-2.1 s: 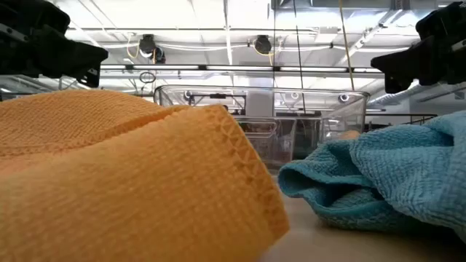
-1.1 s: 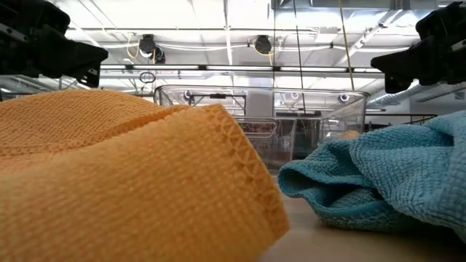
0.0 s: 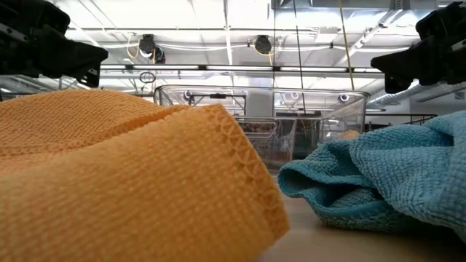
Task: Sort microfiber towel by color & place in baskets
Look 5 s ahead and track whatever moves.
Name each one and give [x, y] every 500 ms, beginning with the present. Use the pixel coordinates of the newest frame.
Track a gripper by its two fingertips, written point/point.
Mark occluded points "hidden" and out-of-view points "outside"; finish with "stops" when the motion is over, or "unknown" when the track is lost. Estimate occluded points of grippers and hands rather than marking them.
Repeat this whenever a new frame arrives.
robot's left gripper: [106, 56]/[103, 54] [106, 56]/[103, 54] [106, 56]/[103, 54] [107, 56]/[104, 55] [107, 55]/[104, 54] [115, 60]/[113, 58] [116, 62]/[114, 60] [123, 55]/[123, 53] [116, 3]/[116, 2] outside [174, 46]/[166, 36]
robot's right gripper: [372, 63]/[372, 63] [372, 63]/[372, 63] [372, 63]/[372, 63] [370, 53]/[370, 53] [373, 12]/[373, 12] outside outside [330, 32]/[330, 32] [333, 56]/[333, 56] [368, 105]/[368, 105] [393, 144]/[392, 145]

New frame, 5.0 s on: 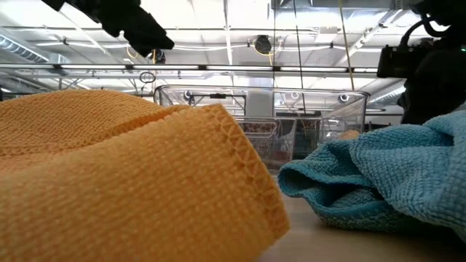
orange towel with white tag: [379, 154] [379, 154] [381, 153] [383, 131] [350, 68] [319, 18] [309, 12] [296, 22] [283, 24] [267, 16] [272, 11]
robot's left gripper: [174, 46]/[166, 36] [182, 47]/[174, 37] [184, 49]/[177, 39] [208, 42]/[202, 33] [242, 22]/[239, 13] [247, 3]/outside outside outside outside outside outside
robot's right gripper: [393, 144]/[392, 145] [377, 154]/[379, 146] [379, 183]/[380, 179] [381, 138]/[381, 138] [365, 19]/[365, 19] outside outside outside/[305, 1] outside/[299, 15] outside/[273, 10] [282, 0]/[282, 1]

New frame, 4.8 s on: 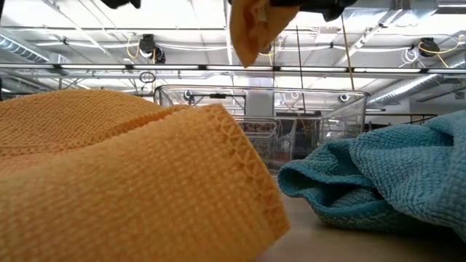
orange towel with white tag: [258, 12] [288, 9] [317, 7] [323, 7] [307, 9] [301, 8] [311, 4] [332, 11] [339, 40] [344, 105] hidden
robot's left gripper: outside outside outside outside outside outside outside [243, 1]/outside [242, 10]/outside [238, 19]/[243, 7] [233, 29]/[238, 18]
robot's right gripper: [273, 3]/[273, 4] outside outside outside outside outside outside outside [333, 31]/[334, 31] [333, 96]/[334, 95] [331, 131]/[332, 130]

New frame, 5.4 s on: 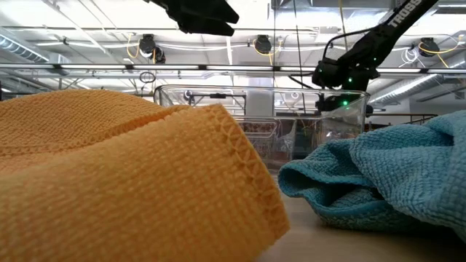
orange microfiber towel: [120, 180] [120, 180] [120, 180] [120, 180] [120, 180] [121, 182] [121, 178] [123, 122] [146, 35] [183, 13] [207, 9]
robot's left gripper: [232, 32]/[236, 21] [231, 35]/[235, 24] [229, 16]/outside outside [110, 56]/outside [123, 118]/[59, 94] [105, 209]/[56, 222] [126, 30]/[119, 24] outside outside outside
robot's right gripper: [335, 144]/[340, 141] [344, 137]/[354, 131] [339, 65]/[347, 74] outside outside outside outside outside outside outside outside

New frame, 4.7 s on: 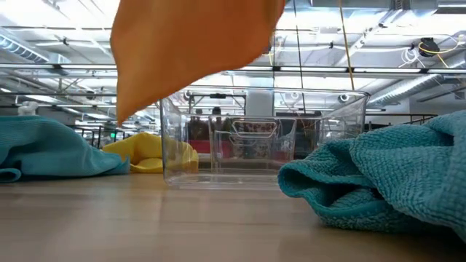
orange microfiber towel: [191, 15] [218, 6] [210, 1] [215, 8] [363, 11] [333, 11] [300, 1] [313, 2] hidden hidden hidden

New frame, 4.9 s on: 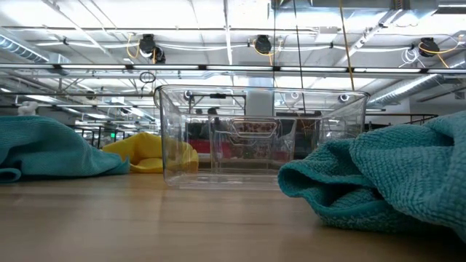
orange microfiber towel: hidden [317, 6] [305, 8] [340, 40] [355, 98] hidden hidden hidden hidden hidden hidden
robot's left gripper: outside outside outside outside/[263, 8] [250, 12]/[261, 23] [255, 24]/[261, 33] [256, 23]/[262, 32] [232, 41]/[233, 57] [178, 50]/[184, 58] [147, 114]/[149, 121] [144, 135]/[145, 142]
robot's right gripper: outside outside outside [353, 24]/[353, 24] [362, 83]/[363, 83] [355, 109]/[360, 104] [356, 98]/[367, 92] [326, 31]/[332, 40] outside/[322, 15] [310, 20]/[309, 26] [308, 21]/[308, 27]

